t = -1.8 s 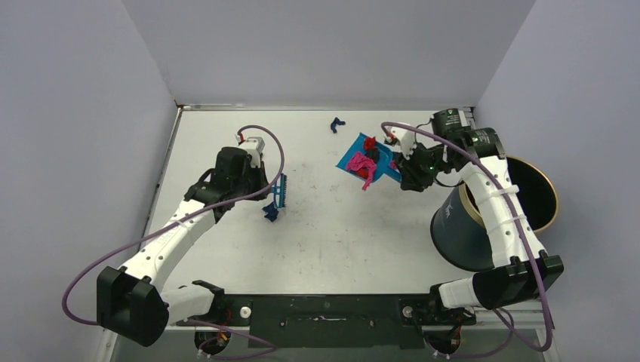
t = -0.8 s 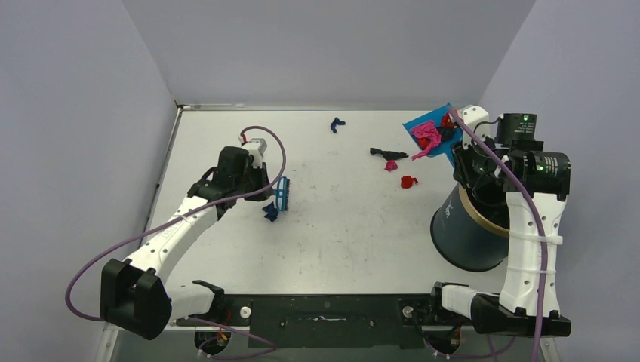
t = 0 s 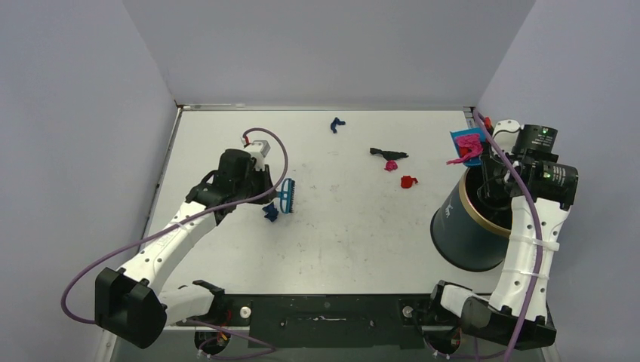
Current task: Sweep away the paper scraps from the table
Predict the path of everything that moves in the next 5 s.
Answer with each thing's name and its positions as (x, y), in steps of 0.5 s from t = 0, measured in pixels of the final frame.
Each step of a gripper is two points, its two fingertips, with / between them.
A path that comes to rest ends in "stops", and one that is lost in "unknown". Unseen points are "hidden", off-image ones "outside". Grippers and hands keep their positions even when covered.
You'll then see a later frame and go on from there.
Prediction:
blue hand brush: (283, 195) (285, 197) (285, 198) (283, 197) (283, 196) (284, 195) (270, 185) (249, 188) (248, 200) (265, 197) (283, 194)
blue dustpan: (475, 147) (506, 148) (529, 162) (539, 171) (534, 155) (524, 126) (464, 116) (382, 165) (340, 222) (327, 223) (314, 225)
large pink paper scrap: (467, 149) (488, 156) hidden hidden hidden hidden hidden hidden hidden hidden hidden
crumpled dark blue paper scrap: (270, 212) (270, 212) (270, 212) (270, 212) (270, 212) (270, 212) (270, 212) (270, 212) (274, 213) (286, 217) (299, 220)
robot's left gripper: (275, 193)/(276, 193) (278, 196)/(279, 196) (277, 197)/(278, 197) (274, 195)/(275, 195) (274, 195)/(275, 195) (276, 196)/(277, 196) (276, 189)/(277, 189) (241, 188)/(243, 188) (245, 198)/(246, 198) (262, 194)/(263, 194) (283, 192)/(284, 192)
robot's right gripper: (486, 190)/(492, 189) (510, 196)/(517, 195) (540, 219)/(547, 217) (574, 204)/(580, 200) (580, 196)/(586, 191) (565, 179)/(571, 175) (514, 148)/(519, 144) (400, 196)/(401, 192) (367, 234)/(368, 230) (351, 235)/(352, 231) (342, 238)/(343, 235)

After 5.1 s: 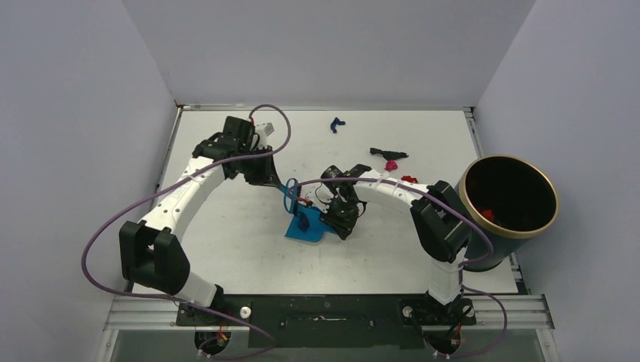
blue hand brush: (288, 193) (247, 149) (250, 152) (272, 173) (309, 199) (297, 185) (315, 190) (342, 187) (354, 142) (341, 116) (340, 106)
blue dustpan: (310, 225) (315, 223) (319, 221) (338, 215) (340, 216) (342, 217) (348, 216) (362, 205) (378, 195) stops
crumpled dark blue paper scrap: (302, 221) (305, 219) (310, 217) (330, 210) (332, 212) (334, 212) (341, 212) (363, 208) (376, 201) (379, 199) (381, 198)
wide black paper strip: hidden (242, 163) (243, 163) (272, 181) (321, 205) (321, 208) (326, 207) (349, 207) (357, 188) stops
robot's left gripper: (279, 184)/(280, 184) (242, 128)/(243, 128) (240, 145)/(241, 146) (278, 167)/(279, 168) (306, 189)/(307, 189) (284, 173)/(285, 173) (312, 179)/(312, 179) (332, 177)/(333, 177) (344, 132)/(344, 132) (332, 109)/(333, 109) (334, 103)/(334, 103)
robot's right gripper: (342, 238)/(343, 235) (347, 238)/(348, 235) (352, 236)/(354, 233) (369, 233)/(371, 230) (372, 234)/(373, 231) (372, 234)/(374, 231) (378, 235)/(380, 232) (389, 225)/(392, 222) (401, 221)/(404, 218) (404, 220)/(407, 217) (407, 219)/(409, 217)

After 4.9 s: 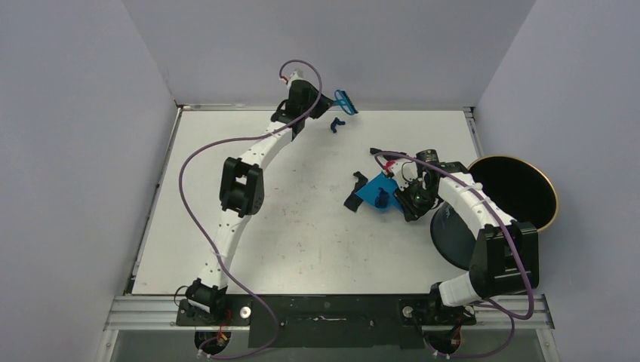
blue hand brush: (342, 102) (323, 139) (304, 177) (331, 146) (402, 159) (416, 168) (365, 191) (314, 196) (271, 177) (261, 158) (281, 160)
blue dustpan: (380, 192) (381, 190) (382, 187) (398, 152) (409, 128) (408, 133) (402, 144) (379, 180) (361, 208) (353, 213) (347, 211)
crumpled dark blue paper scrap: (381, 198) (382, 196) (383, 193) (400, 159) (409, 139) (407, 143) (403, 154) (384, 188) (366, 213) (356, 218) (349, 216)
bent dark blue paper scrap: (337, 124) (317, 147) (297, 173) (295, 177) hidden (295, 177) hidden (286, 169) (285, 169) (284, 169) (290, 169)
wide black paper strip: (356, 192) (356, 192) (356, 192) (356, 192) (356, 192) (356, 192) (355, 196) (320, 187) (303, 182) stops
red paper scrap: (408, 181) (408, 181) (408, 181) (408, 181) (408, 181) (408, 181) (362, 194) (311, 202) (295, 202) stops
robot's left gripper: (332, 101)/(333, 101) (325, 127)/(325, 126) (290, 180)/(291, 179) (313, 149)/(314, 148) (384, 159)/(384, 159) (407, 163)/(408, 163) (358, 190)/(359, 190) (286, 198)/(286, 197) (262, 162)/(263, 162) (258, 150)/(259, 150) (285, 150)/(286, 150)
robot's right gripper: (406, 219)/(409, 217) (407, 218)/(410, 216) (408, 214)/(411, 211) (417, 188)/(421, 186) (421, 166)/(425, 164) (421, 170)/(425, 168) (419, 177)/(423, 175) (399, 211)/(401, 208) (395, 226)/(397, 223) (386, 229)/(388, 225) (380, 228)/(382, 225)

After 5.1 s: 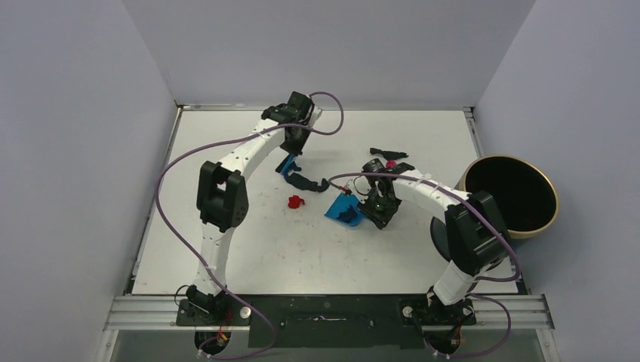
blue hand brush: (288, 162) (318, 179) (340, 187) (332, 177) (306, 184) (282, 191) (314, 193) (310, 189) (274, 199) stops
blue dustpan: (346, 210) (344, 210) (345, 207) (351, 206) (349, 211) (347, 216) (346, 218) (344, 211) (340, 196) (344, 191) (359, 174)
crumpled dark blue paper scrap: (347, 215) (345, 215) (347, 212) (352, 211) (350, 216) (348, 221) (347, 223) (345, 217) (342, 202) (346, 197) (359, 181)
bent dark blue paper scrap: (293, 169) (320, 191) (344, 200) (346, 197) (345, 202) (344, 207) (343, 209) (343, 208) hidden hidden hidden
wide black paper strip: (306, 183) (329, 199) (346, 204) (343, 203) (340, 209) (336, 214) (335, 216) (334, 210) (331, 198) (335, 194) (347, 177)
red paper scrap: (296, 202) (296, 202) (296, 202) (296, 202) (296, 202) (297, 202) (325, 207) (332, 200) (328, 187) (332, 183) (344, 166)
robot's left gripper: (295, 154)/(296, 155) (321, 173)/(322, 173) (333, 178)/(333, 179) (324, 164)/(324, 164) (289, 160)/(290, 160) (281, 181)/(282, 181) (314, 187)/(315, 187) (297, 166)/(298, 166) (266, 198)/(267, 198) stops
robot's right gripper: (379, 227)/(381, 224) (375, 230)/(377, 227) (376, 226)/(379, 223) (378, 223)/(381, 220) (378, 228)/(380, 225) (377, 234)/(379, 231) (374, 237)/(376, 234) (371, 230)/(373, 226) (371, 216)/(373, 213) (377, 213)/(379, 209) (390, 197)/(392, 194)

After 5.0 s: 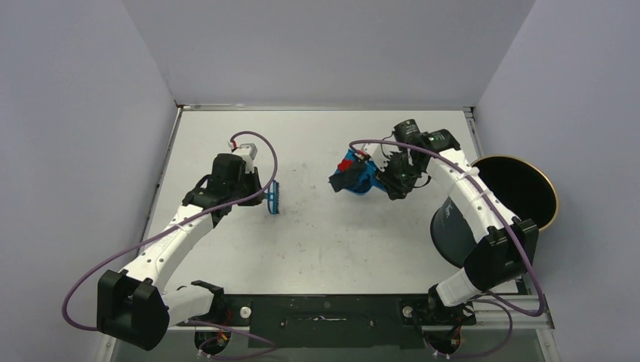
blue dustpan: (359, 174) (376, 159) (407, 136) (438, 125) (472, 119) (510, 145) (525, 165) (532, 168) (539, 169) (535, 157) (477, 101)
crumpled dark blue paper scrap: (359, 181) (375, 166) (406, 144) (436, 133) (469, 129) (504, 155) hidden hidden hidden hidden hidden
wide black paper strip: (347, 177) (363, 161) (393, 135) (425, 122) (460, 117) (495, 143) (500, 175) hidden hidden hidden hidden
red paper scrap: (344, 166) (362, 149) (395, 124) (430, 111) (470, 105) hidden hidden hidden hidden hidden hidden
robot's right gripper: (390, 199)/(392, 195) (402, 191)/(404, 187) (427, 177)/(430, 174) (450, 164)/(454, 162) (484, 168)/(489, 167) (527, 191)/(534, 189) (555, 218)/(561, 214) (585, 219)/(590, 214) (590, 221)/(594, 216) (602, 191)/(608, 186) (498, 144)/(503, 141)

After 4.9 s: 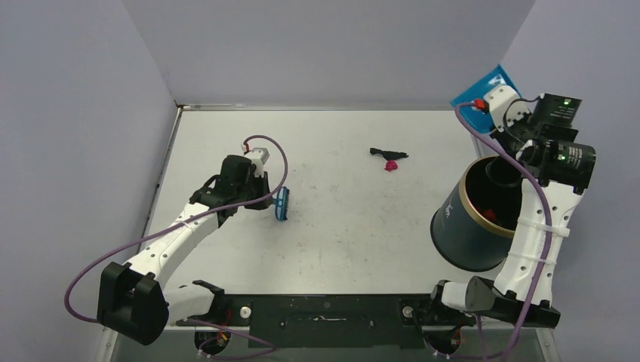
blue hand brush: (279, 202) (311, 169) (372, 123) (386, 135) (335, 165) (292, 153) (275, 146) (299, 156) (308, 172) (322, 177) (318, 162)
blue dustpan: (487, 100) (426, 109) (421, 125) (425, 131) (424, 133) (402, 141) (366, 179) (356, 213) (352, 214) (346, 215) (344, 214)
thin black paper scrap: (388, 154) (388, 154) (388, 154) (386, 155) (347, 170) (312, 187) (303, 191) stops
small pink paper scrap: (391, 165) (391, 165) (391, 165) (389, 166) (354, 179) (327, 192) (320, 195) (320, 195) (320, 195) (331, 198) (329, 198)
robot's left gripper: (271, 200)/(272, 200) (300, 162)/(301, 162) (363, 120)/(363, 120) (375, 135)/(376, 134) (321, 167)/(322, 167) (278, 166)/(279, 165) (269, 145)/(270, 145) (292, 150)/(293, 150) (299, 164)/(300, 164) (319, 174)/(320, 174) (295, 152)/(295, 152)
robot's right gripper: (514, 148)/(520, 145) (444, 160)/(449, 158) (436, 174)/(441, 171) (439, 179)/(444, 177) (440, 181)/(444, 179) (431, 181)/(434, 179) (401, 207)/(403, 203) (393, 226)/(395, 222) (387, 228)/(389, 224) (379, 229)/(381, 226) (377, 230)/(379, 226)

